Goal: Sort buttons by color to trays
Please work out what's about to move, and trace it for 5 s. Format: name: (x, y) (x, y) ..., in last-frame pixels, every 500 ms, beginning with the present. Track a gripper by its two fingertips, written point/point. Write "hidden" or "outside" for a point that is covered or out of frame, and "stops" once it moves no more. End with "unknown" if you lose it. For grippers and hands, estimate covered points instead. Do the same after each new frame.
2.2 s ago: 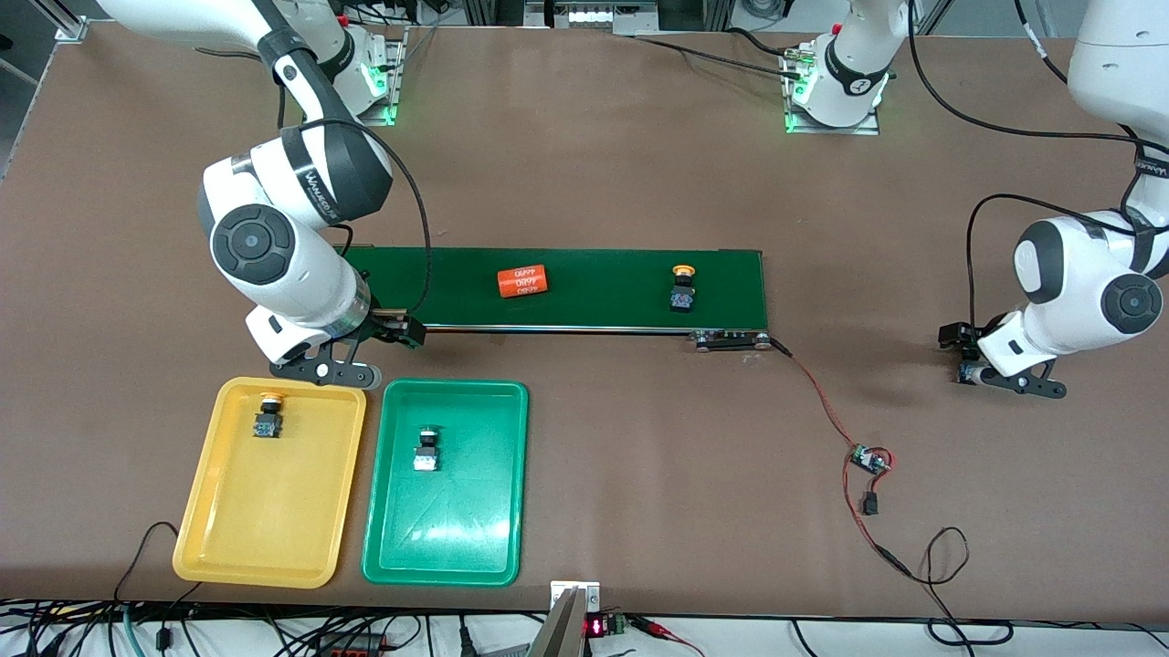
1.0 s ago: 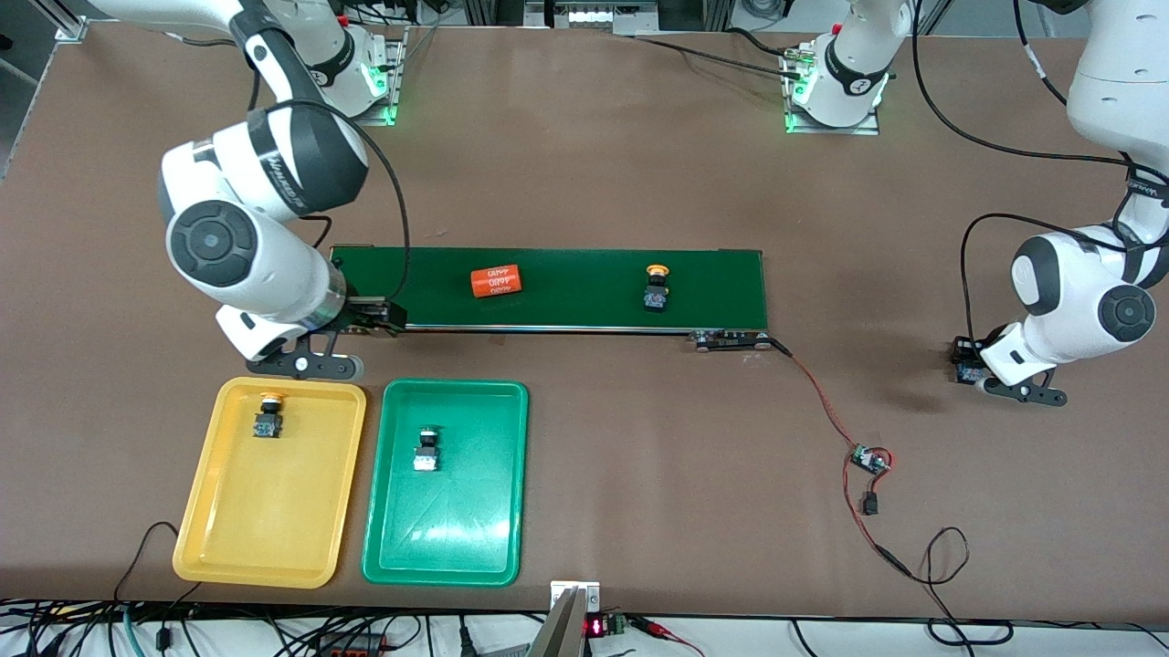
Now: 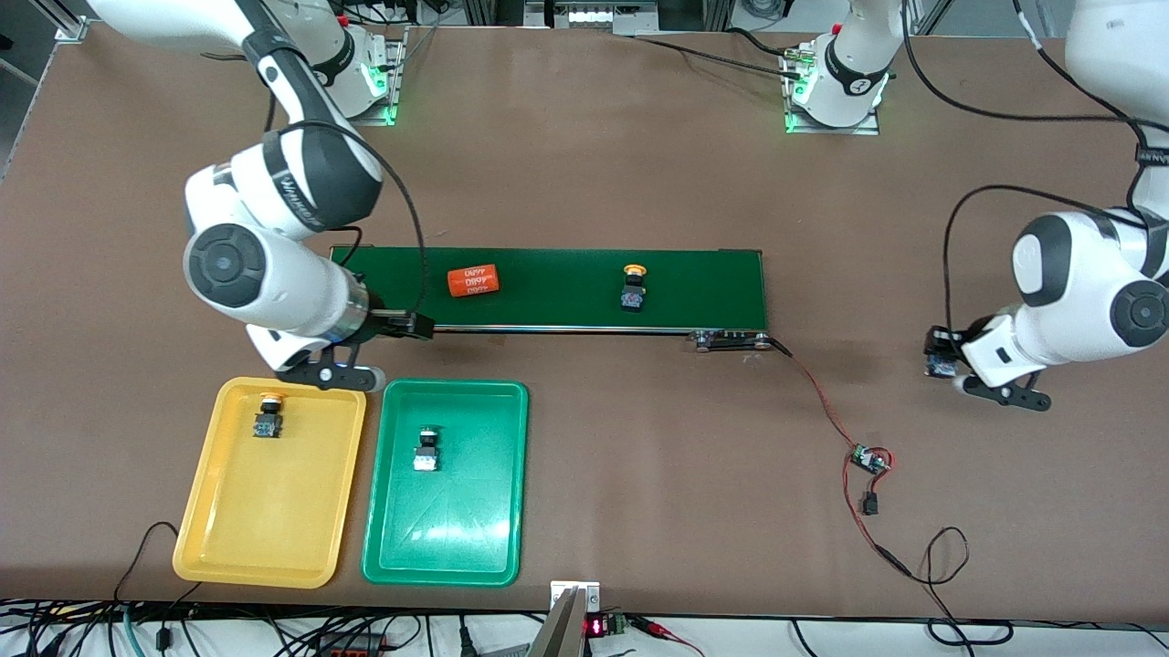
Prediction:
orange cylinder: (473, 281) (461, 281) (450, 281) (437, 281) (426, 281) (415, 280) (403, 279) (391, 279) (380, 279) (370, 279) (360, 279)
yellow-capped push button: (634, 288) (621, 287) (609, 287) (598, 287) (586, 287) (575, 287) (563, 287) (552, 287) (541, 287) (531, 286) (525, 285)
green-capped push button: (941, 356) (837, 323) (733, 290) (717, 290) (710, 291) (701, 292) (689, 292) (678, 292) (667, 292) (657, 292) (646, 291)
robot's left gripper: (925, 348)/(947, 354) (796, 305)/(818, 309) (724, 288)/(744, 293) (710, 285)/(738, 293) (719, 280)/(769, 294) (879, 293)/(938, 293) (994, 298)/(1059, 290) (984, 296)/(1051, 292) (1033, 297)/(1103, 293) (1036, 296)/(1108, 294) (1042, 296)/(1113, 293)
robot's right gripper: (366, 327)/(423, 333) (418, 308)/(473, 319) (440, 316)/(493, 326) (447, 294)/(500, 304) (472, 273)/(523, 285) (490, 267)/(538, 280) (502, 270)/(549, 283) (501, 273)/(549, 283) (502, 277)/(550, 285) (509, 285)/(541, 288) (506, 292)/(528, 294)

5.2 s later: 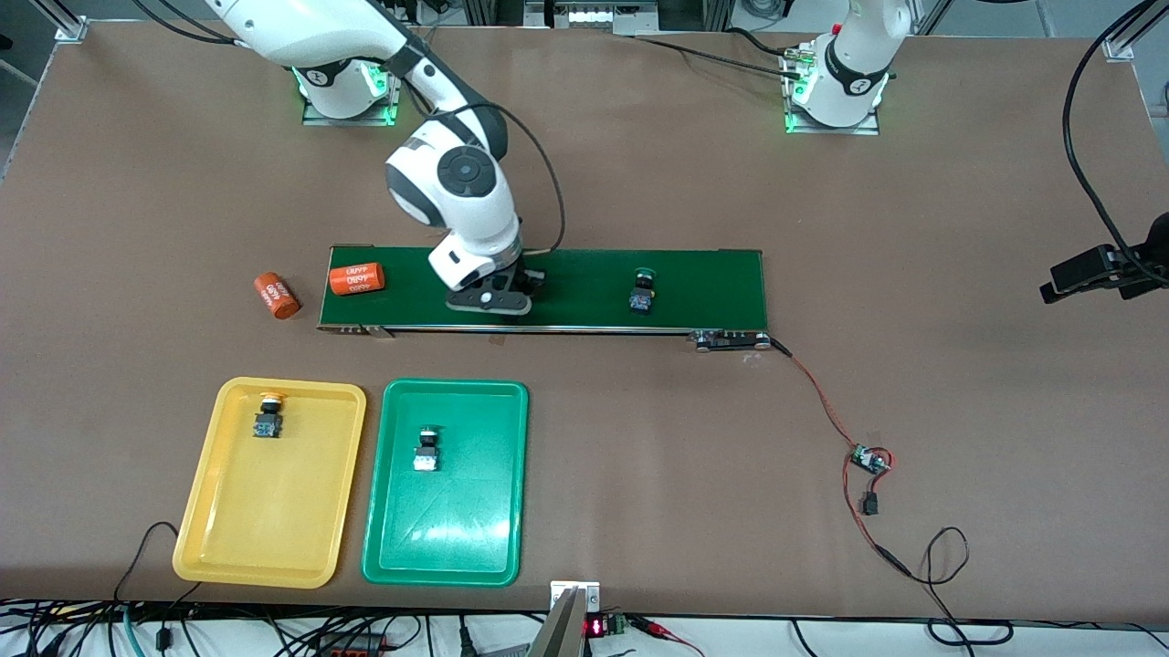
orange cylinder: (356, 279) (344, 279) (334, 278) (317, 286) (297, 300) (287, 307) hidden hidden hidden hidden hidden
orange cylinder: (276, 294) (276, 294) hidden hidden hidden (206, 314) (165, 322) (124, 330) (104, 334) (90, 336) (84, 338)
yellow-capped push button: (522, 285) (450, 324) (367, 367) (318, 388) (289, 397) (283, 409) (301, 423) (318, 438) stops
green-capped push button: (643, 290) (630, 290) (619, 290) (608, 290) (596, 290) (584, 290) (573, 290) (562, 290) (550, 290) (539, 290) (527, 290)
robot's left gripper: (1045, 296)/(1116, 293) (1028, 293)/(1101, 291) (1028, 291)/(1101, 290) (1029, 281)/(1102, 278) (1028, 269)/(1100, 267) (1028, 268)/(1100, 263) (1033, 272)/(1105, 268) (1036, 273)/(1108, 269) (1034, 274)/(1106, 269) (1028, 273)/(1100, 269) (1014, 260)/(1085, 258)
robot's right gripper: (500, 299)/(522, 301) (439, 330)/(464, 332) (342, 372)/(368, 373) (292, 384)/(319, 384) (258, 387)/(285, 385) (259, 418)/(285, 416) (283, 440)/(307, 438) (297, 443)/(322, 440) (294, 443)/(335, 438) (326, 407)/(376, 409) (386, 326)/(437, 335)

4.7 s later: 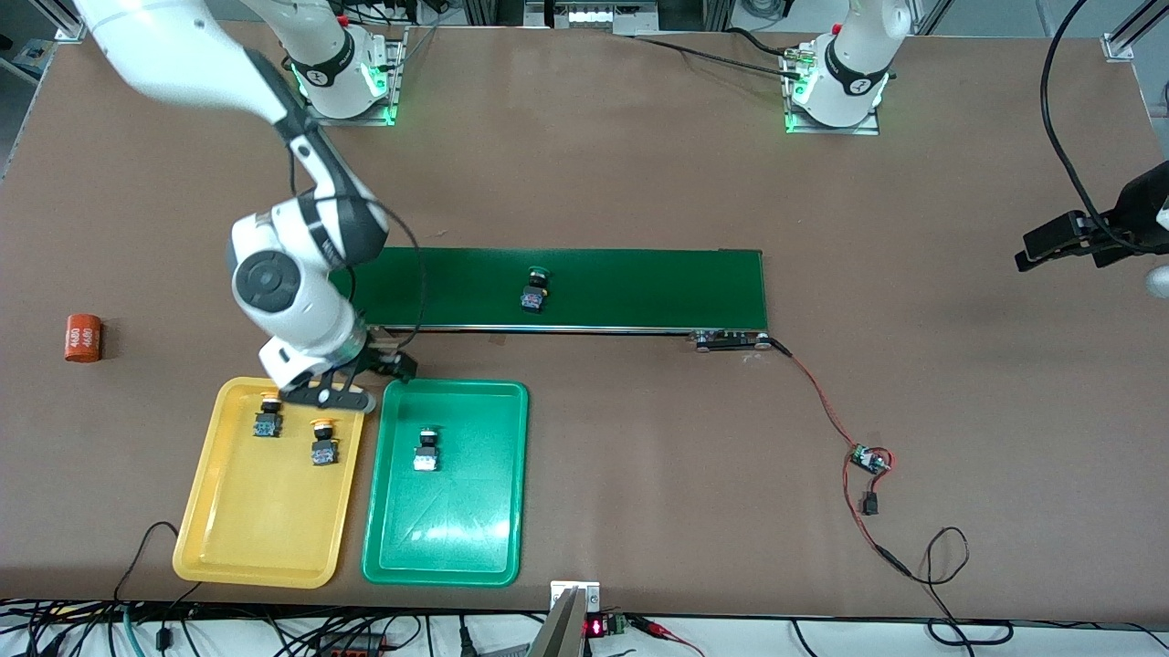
green-capped push button: (533, 290) (522, 290) (510, 290) (500, 289) (490, 288) (480, 288) (461, 308) (418, 363) (428, 427) (448, 452) (476, 468)
robot's right gripper: (351, 374)/(402, 380) (419, 296)/(469, 306) (452, 277)/(500, 289) (463, 274)/(510, 285) (468, 279)/(511, 287) (478, 287)/(494, 290) (459, 303)/(476, 306) (408, 353)/(428, 353) (422, 430)/(441, 428) (440, 448)/(458, 444) (450, 448)/(470, 444)

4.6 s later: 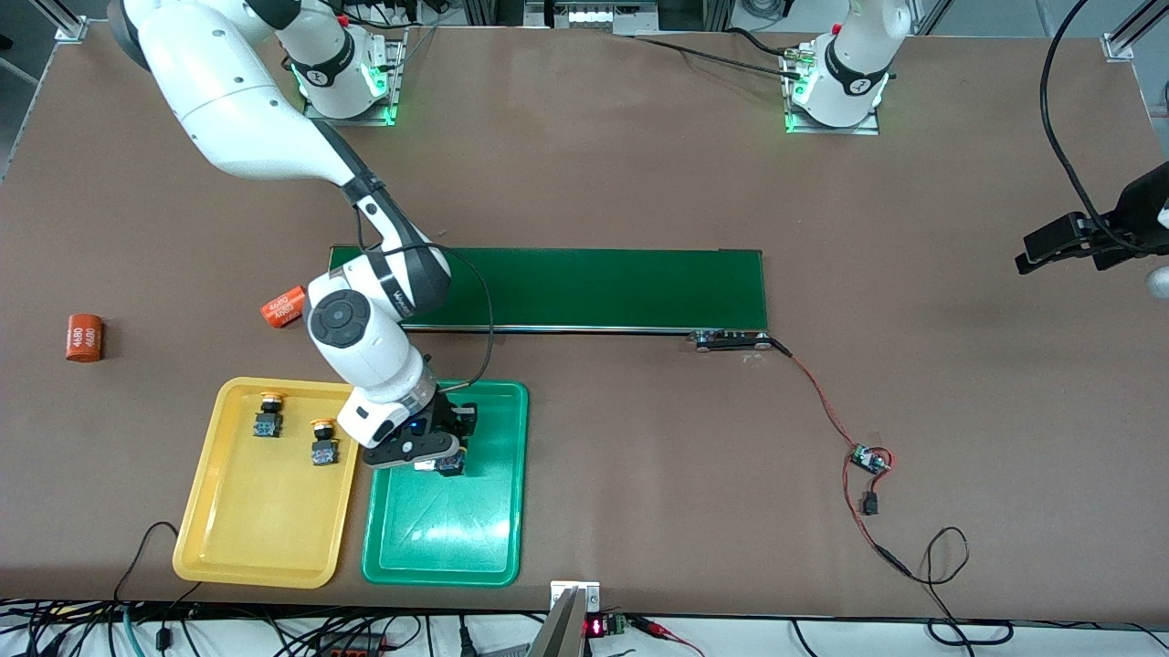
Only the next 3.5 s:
green-capped push button: (451, 454) (481, 471) (495, 478) stops
robot's right gripper: (445, 447)/(463, 443) (449, 449)/(472, 445) (433, 453)/(482, 444) (373, 435)/(428, 430) (247, 364)/(310, 367) (125, 272)/(196, 279) (84, 247)/(153, 248) (91, 234)/(159, 237)

